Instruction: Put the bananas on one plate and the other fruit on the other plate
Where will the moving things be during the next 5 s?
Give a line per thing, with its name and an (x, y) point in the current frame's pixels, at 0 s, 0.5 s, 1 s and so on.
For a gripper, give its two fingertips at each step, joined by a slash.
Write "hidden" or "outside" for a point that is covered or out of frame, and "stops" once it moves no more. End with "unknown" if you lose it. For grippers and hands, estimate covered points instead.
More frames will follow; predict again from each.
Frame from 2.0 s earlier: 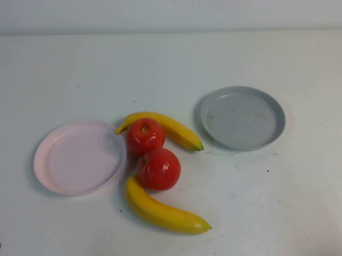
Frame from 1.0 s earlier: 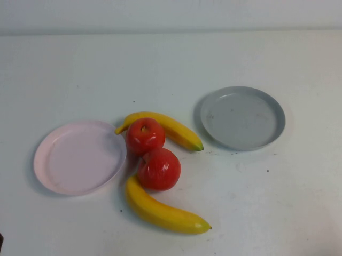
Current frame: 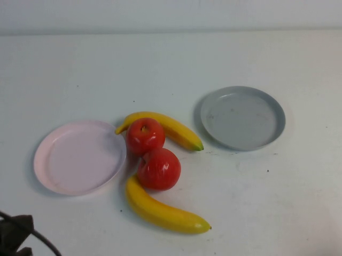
red pomegranate: (159, 169) (159, 169) (159, 169) (159, 169) (159, 169) (159, 169) (164, 169) (174, 165) (171, 166) (166, 169) (161, 170)
robot's left gripper: (25, 225)/(25, 225) (93, 180)/(93, 180) (153, 186)/(155, 188) (148, 153)/(171, 182) (174, 166)/(198, 197) (155, 157)/(180, 183) (154, 164)/(178, 189) (159, 172)/(172, 186) (159, 170)/(172, 184) (165, 144)/(191, 169) (139, 164)/(170, 180)

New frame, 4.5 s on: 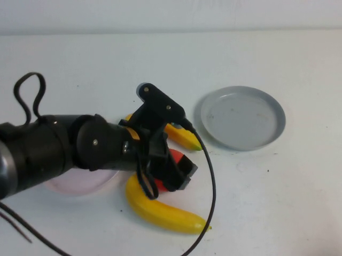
red pomegranate: (165, 170) (161, 170) (168, 168) (166, 168) (174, 171) (176, 168) (174, 167) (142, 148) (65, 140) (67, 153) (59, 154)
robot's left gripper: (167, 146)/(193, 170) (138, 164)/(169, 179) (143, 158)/(178, 167) (147, 159)/(182, 162) (155, 166)/(190, 170) (161, 168)/(195, 174) (162, 166)/(189, 174) (139, 151)/(167, 162) (50, 140)/(78, 147) (54, 145)/(87, 155) (83, 112)/(118, 124)

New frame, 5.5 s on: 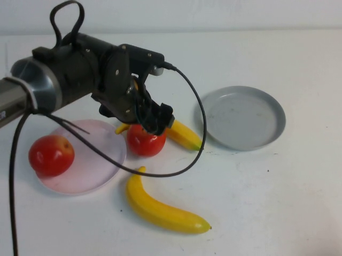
red apple: (146, 137) (146, 137) (145, 137) (144, 138) (109, 140) (95, 146) (96, 150) stops
robot's left gripper: (131, 117)/(162, 129) (134, 120)/(164, 132) (135, 122)/(164, 134) (136, 124)/(161, 136) (97, 111)/(125, 122) (83, 128)/(114, 140) (90, 96)/(97, 98) (64, 144)/(65, 144) (50, 172)/(50, 172) outside outside

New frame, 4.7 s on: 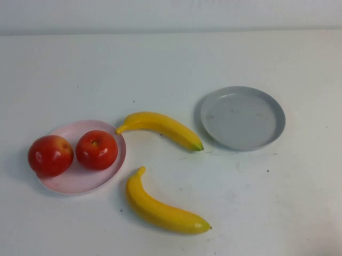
yellow banana: (161, 210) (161, 210) (161, 210) (161, 210) (161, 210) (161, 210) (161, 210) (161, 210) (161, 210) (166, 198) (181, 170)
robot's right gripper: outside outside outside outside outside outside (280, 202)/(280, 202) (154, 216)/(166, 192) (149, 217)/(163, 194) (155, 221)/(167, 200) (169, 182)/(181, 171)

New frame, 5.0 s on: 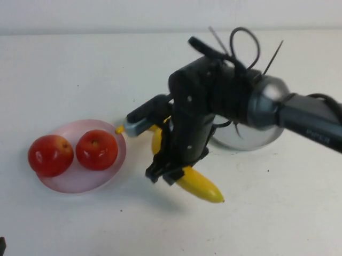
yellow banana: (181, 170) (246, 110) (247, 114) stops
yellow banana with green tip: (162, 127) (162, 127) (162, 127) (163, 127) (164, 123) (170, 118) (170, 117) (174, 110) (182, 93) (193, 83) (214, 102)
robot's right gripper: (169, 182)/(181, 171) (236, 113)/(250, 109) (233, 111)/(255, 107) (173, 111)/(185, 96) (151, 133)/(157, 115) (154, 123)/(161, 105) (165, 119)/(173, 102) (167, 126)/(175, 110) (168, 125)/(175, 115) (199, 80)/(214, 76) (214, 101)/(229, 98)

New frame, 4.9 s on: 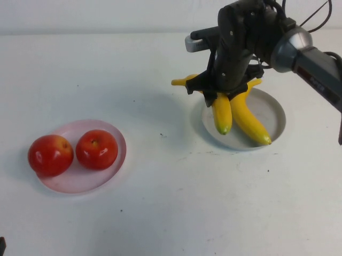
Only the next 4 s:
yellow banana with green tip: (212, 98) (223, 117) (226, 124) stops
robot's right gripper: (210, 101)/(225, 98) (221, 119)/(236, 116) (220, 121)/(239, 117) (228, 95)/(230, 95) (271, 92)/(271, 92) (301, 123)/(301, 123) outside outside outside

